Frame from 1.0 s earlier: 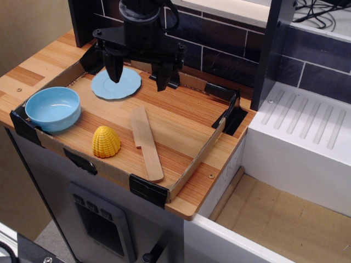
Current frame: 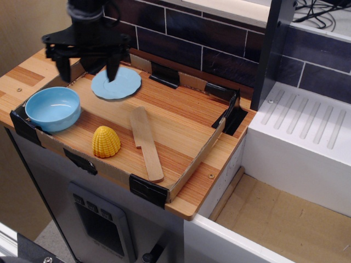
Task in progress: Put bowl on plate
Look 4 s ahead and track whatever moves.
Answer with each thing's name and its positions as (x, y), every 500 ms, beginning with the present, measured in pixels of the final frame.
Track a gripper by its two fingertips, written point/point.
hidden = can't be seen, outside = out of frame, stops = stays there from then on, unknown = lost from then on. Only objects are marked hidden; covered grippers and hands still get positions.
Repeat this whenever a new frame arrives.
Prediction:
light blue bowl: (53, 110) (53, 110) (53, 110) (52, 109) (48, 75) (91, 61) (108, 62) (110, 73) (111, 76)
black robot gripper: (67, 82)/(111, 81) (51, 99)/(92, 99) (66, 112)/(101, 112) (71, 111)/(86, 113) (69, 75)/(81, 79) (109, 64)/(120, 70) (122, 66)/(132, 73) (123, 78)/(133, 84) (121, 79)/(144, 87)

